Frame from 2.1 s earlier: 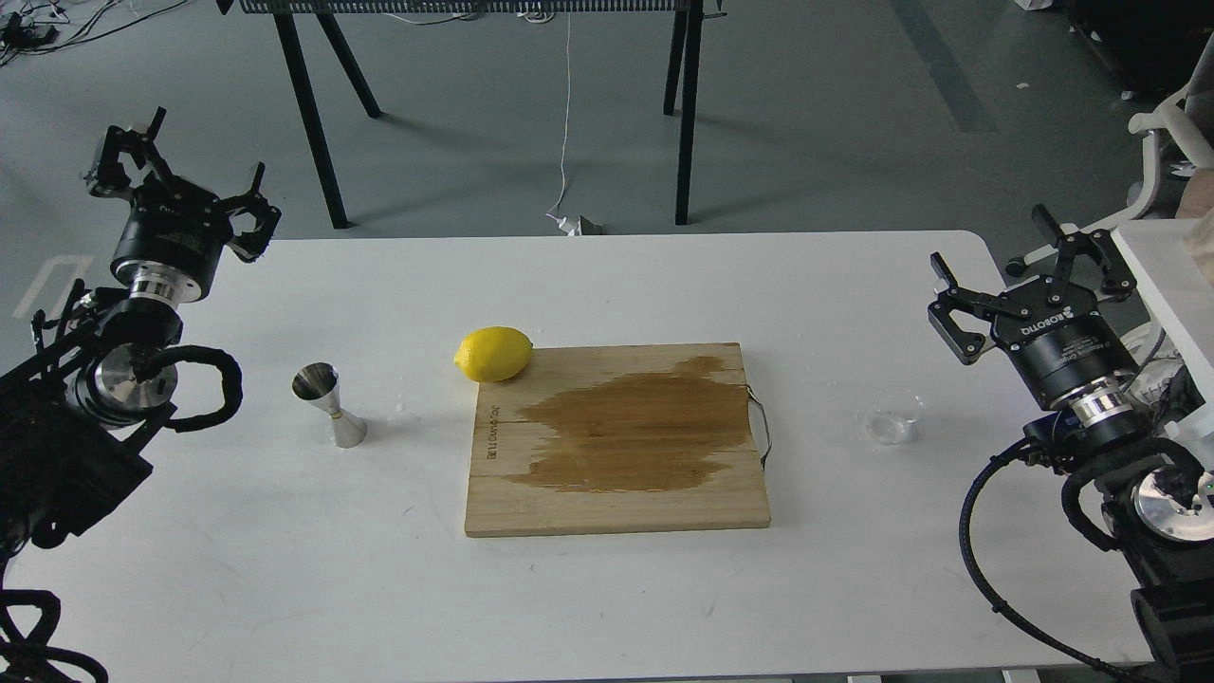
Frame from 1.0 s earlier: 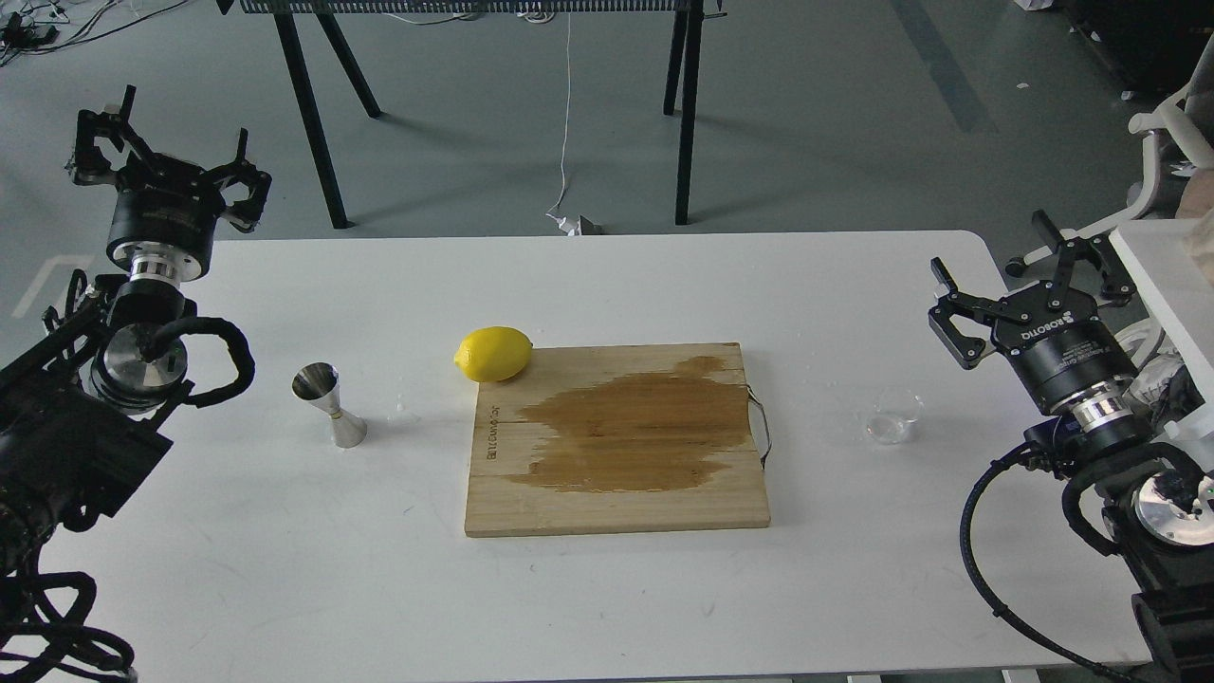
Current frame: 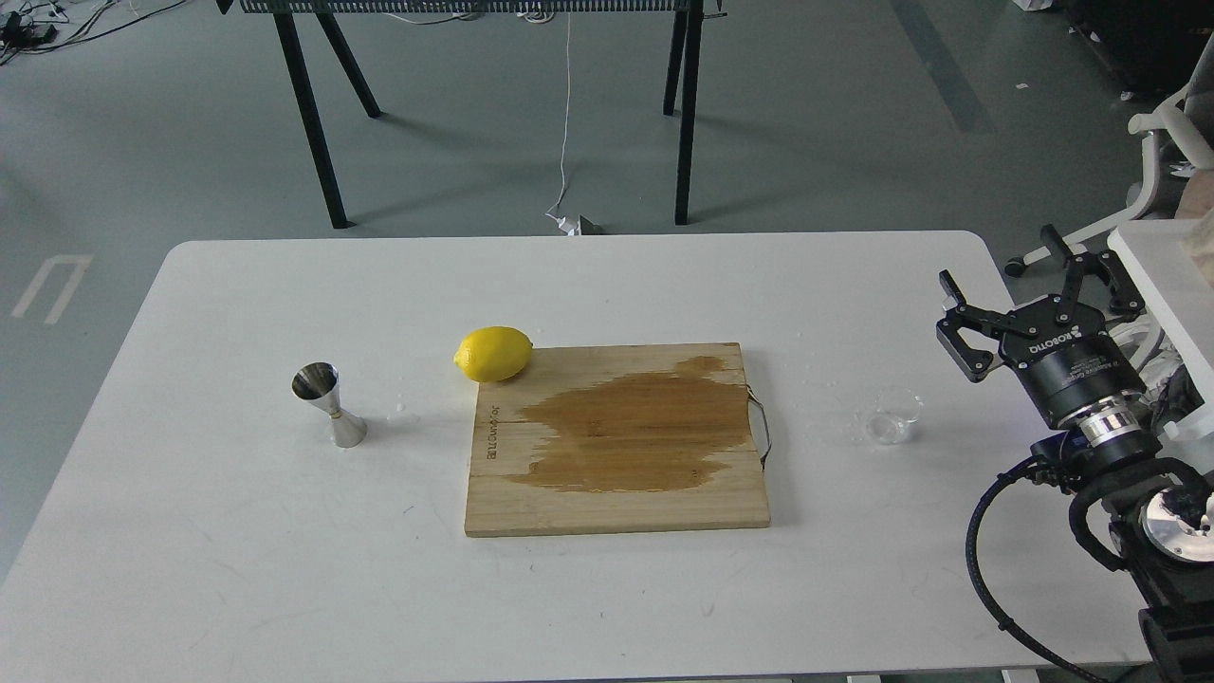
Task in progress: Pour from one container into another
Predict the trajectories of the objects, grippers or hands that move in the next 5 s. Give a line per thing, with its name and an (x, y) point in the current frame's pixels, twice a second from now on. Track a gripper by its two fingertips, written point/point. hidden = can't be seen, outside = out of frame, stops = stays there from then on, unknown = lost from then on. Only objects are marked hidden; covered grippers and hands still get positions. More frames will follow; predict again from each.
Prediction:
robot's left gripper: outside outside/(126, 65) (316, 177)/(282, 207) (257, 161)/(240, 208) (233, 208)/(176, 222) (277, 342)/(215, 334) (270, 453)/(209, 444) (339, 462)/(285, 456) (347, 426)/(292, 421) (366, 413)/(311, 409) (390, 395)/(337, 392)
robot's right gripper: (1046, 229)/(951, 269) (1048, 244)/(954, 283) (1049, 249)/(956, 288) (1046, 254)/(954, 293) (1048, 264)/(956, 301) (1048, 271)/(956, 308) stops

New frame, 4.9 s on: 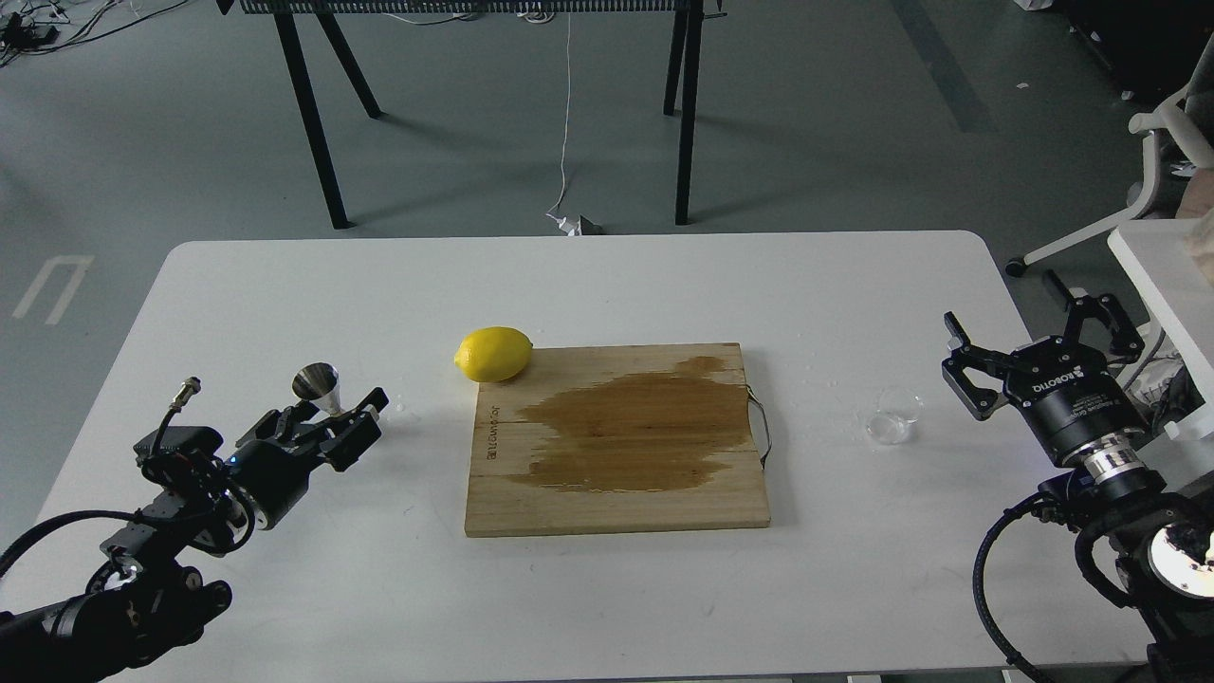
steel jigger: (330, 404) (333, 404) (336, 404) (331, 399) (325, 377) (326, 289) (412, 217) (611, 225) (634, 276) (640, 360) (635, 397)
robot's left gripper: (385, 397)/(330, 394) (396, 397)/(350, 394) (380, 390)/(349, 388) (364, 395)/(352, 394) (356, 369)/(348, 368) (358, 332)/(351, 331) (447, 189)/(439, 187) (658, 216)/(651, 211) (673, 294)/(666, 289) (680, 371)/(672, 364) (673, 405)/(659, 394)
robot's right gripper: (1047, 275)/(956, 312) (1048, 275)/(957, 313) (1048, 276)/(957, 313) (1047, 277)/(956, 313) (1047, 277)/(956, 314) (1047, 276)/(956, 313) (1051, 247)/(960, 286) (1060, 237)/(969, 280) (1093, 228)/(997, 272) stops

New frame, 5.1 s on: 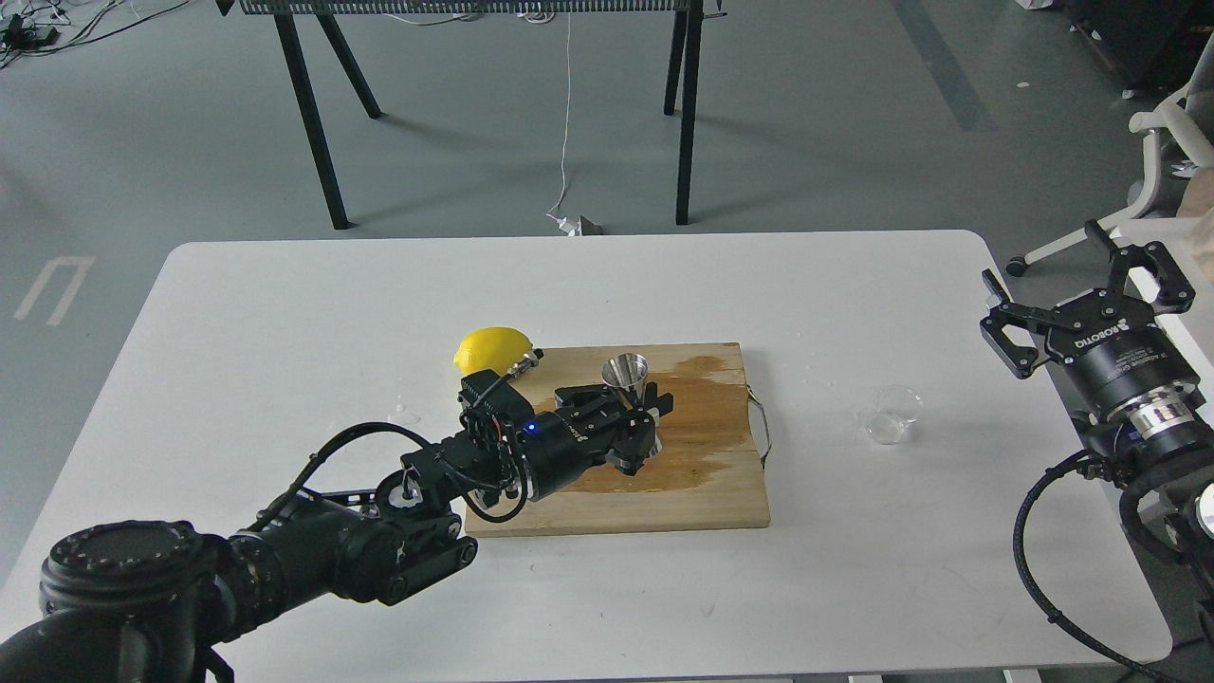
steel jigger: (634, 402) (622, 402) (618, 408) (614, 416) (620, 425) stops
robot's left gripper: (671, 405)/(657, 394) (660, 403)/(646, 392) (651, 405)/(632, 391) (657, 423)/(614, 391) (660, 437)/(613, 402) (674, 454)/(628, 419) (670, 452)/(624, 418) (644, 446)/(598, 413) (636, 453)/(591, 420) (598, 455)/(554, 423) (484, 337)/(439, 325)
robot's right gripper: (1092, 224)/(995, 268) (1100, 227)/(1002, 270) (1101, 228)/(1004, 271) (1101, 231)/(1004, 274) (1108, 236)/(1010, 278) (1108, 239)/(1010, 282) (1107, 244)/(1010, 286) stops

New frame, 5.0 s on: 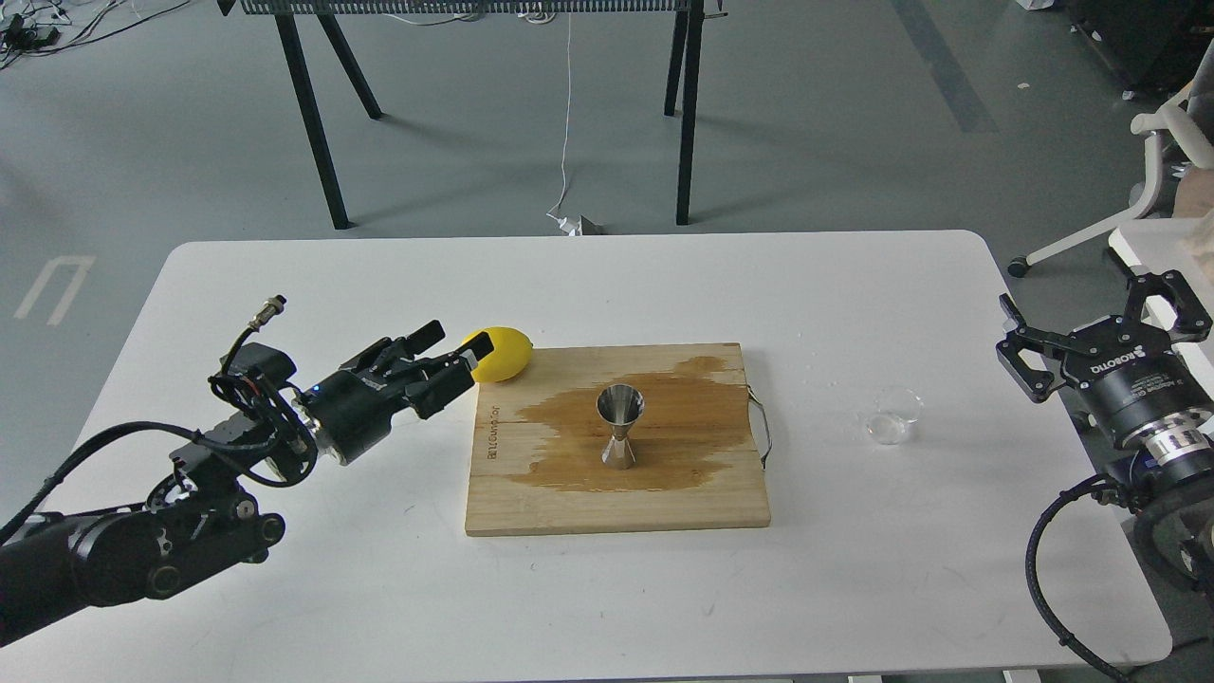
robot's left gripper: (480, 330)/(435, 321) (377, 217)/(376, 270) (80, 87)/(168, 147) outside/(107, 155) (75, 155)/(163, 204) (79, 155)/(165, 207) (83, 157)/(169, 209) (89, 163)/(173, 215) stops
robot's right gripper: (1109, 253)/(1012, 294) (1094, 261)/(998, 294) (1078, 302)/(983, 331) (1031, 427)/(950, 444) (1014, 426)/(937, 444) (1008, 433)/(933, 450) (975, 427)/(905, 444) (953, 418)/(887, 435) (933, 407)/(876, 423) (921, 403)/(875, 417) (914, 398)/(877, 409)

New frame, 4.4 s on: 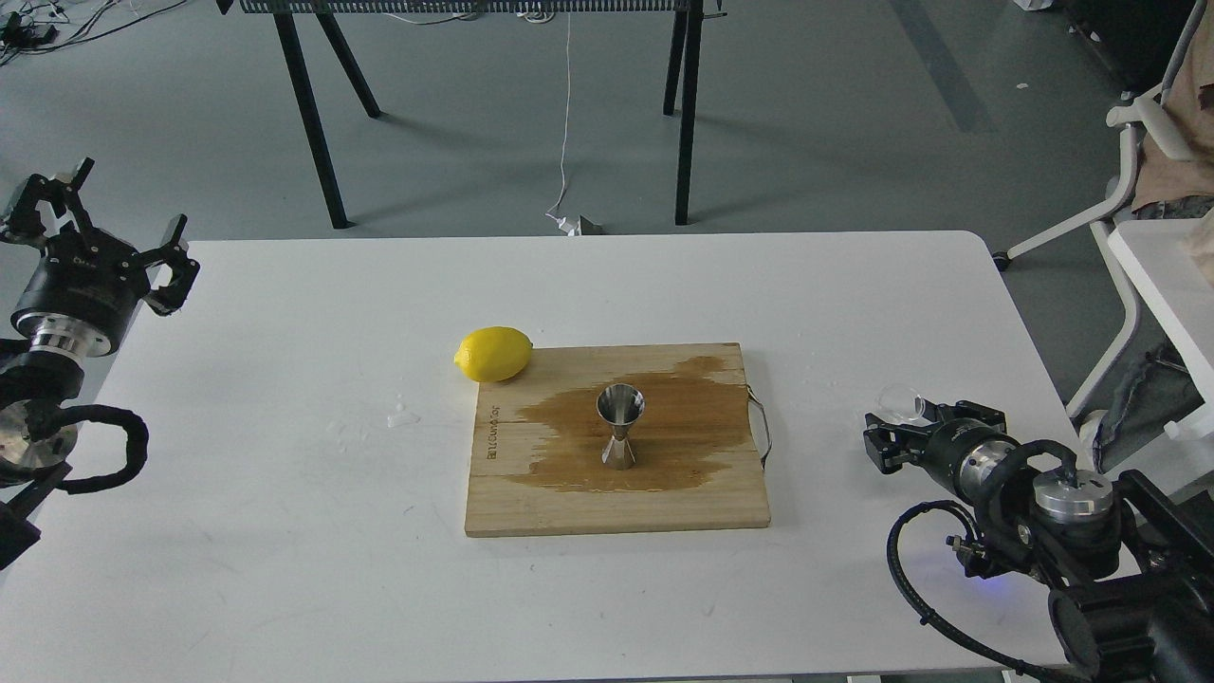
small clear glass cup: (895, 414) (891, 410) (887, 407) (855, 358) (755, 294) (665, 305) (650, 332) (632, 349) (620, 353) stops
robot's right gripper: (921, 404)/(875, 417) (916, 398)/(878, 409) (904, 400)/(870, 411) (871, 339)/(837, 358) (761, 251)/(736, 286) (654, 263)/(646, 303) (648, 296)/(650, 334) (619, 311)/(628, 347) (606, 320)/(621, 351) (601, 329)/(621, 355) (599, 336)/(622, 359)

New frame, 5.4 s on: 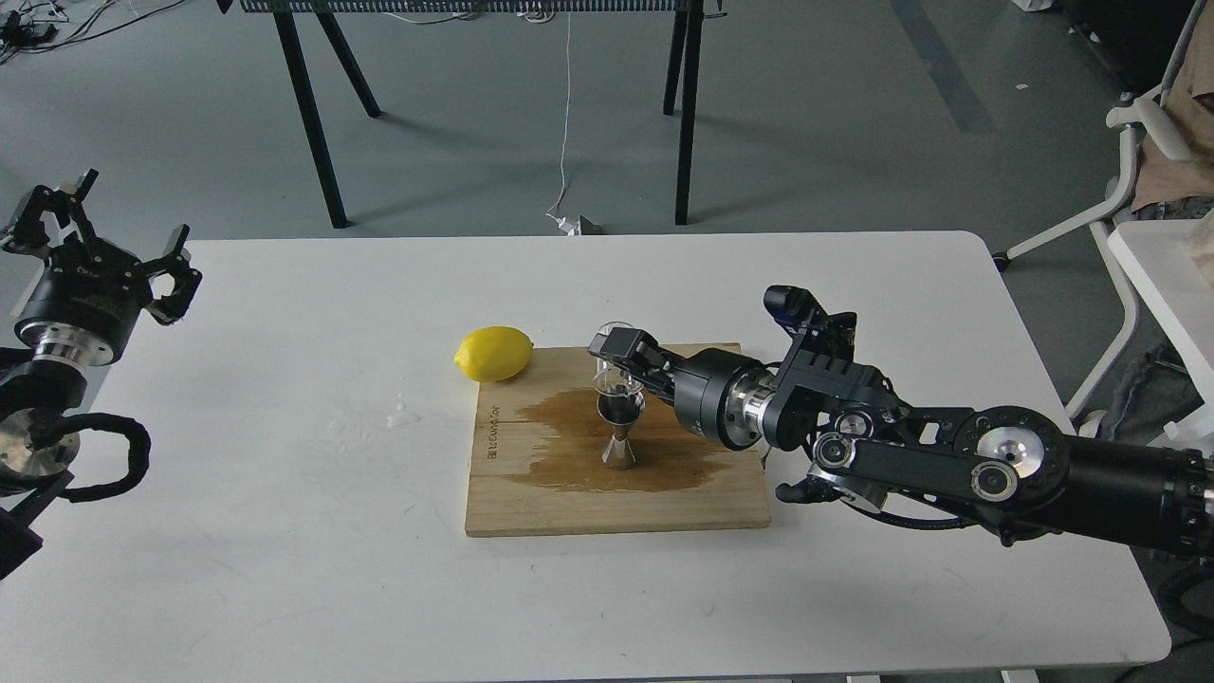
small clear glass cup: (618, 359) (616, 360) (623, 356) (624, 341) (702, 255) (887, 274) (951, 397) (939, 413) (931, 418) (922, 425) (922, 425)
robot's left gripper: (94, 178)/(177, 228) (95, 186)/(178, 235) (96, 187)/(178, 237) (95, 187)/(177, 236) (94, 187)/(176, 236) (97, 190)/(179, 240) (97, 196)/(178, 245) stops
robot's right gripper: (597, 341)/(621, 362) (594, 349)/(621, 366) (602, 341)/(629, 357) (598, 339)/(626, 356) (690, 200)/(692, 240) (923, 255)/(885, 280) (969, 388)/(930, 392) (957, 406)/(916, 410) (939, 406)/(894, 412) (957, 410)/(883, 420) (950, 376)/(873, 391)

